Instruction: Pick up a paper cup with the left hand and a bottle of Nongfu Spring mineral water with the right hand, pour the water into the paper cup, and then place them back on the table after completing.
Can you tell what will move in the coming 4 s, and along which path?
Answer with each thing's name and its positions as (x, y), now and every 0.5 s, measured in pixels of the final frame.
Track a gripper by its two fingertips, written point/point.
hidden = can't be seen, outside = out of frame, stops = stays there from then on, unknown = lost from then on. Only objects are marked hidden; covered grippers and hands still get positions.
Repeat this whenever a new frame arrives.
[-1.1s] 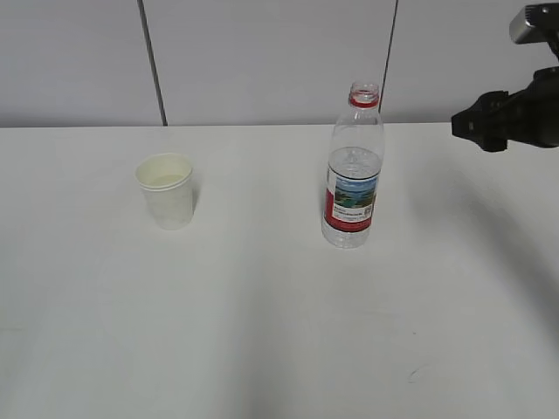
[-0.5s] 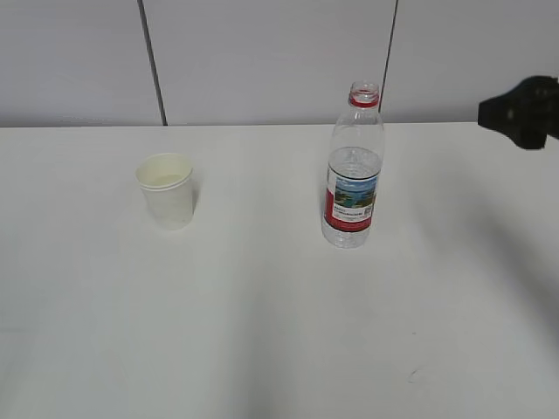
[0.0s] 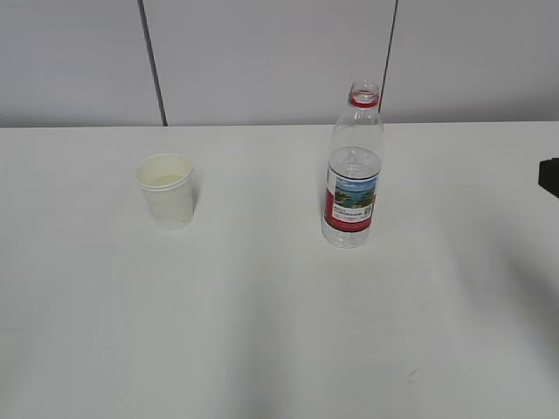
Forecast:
robot's right gripper: (545, 172)/outside outside outside outside outside stops

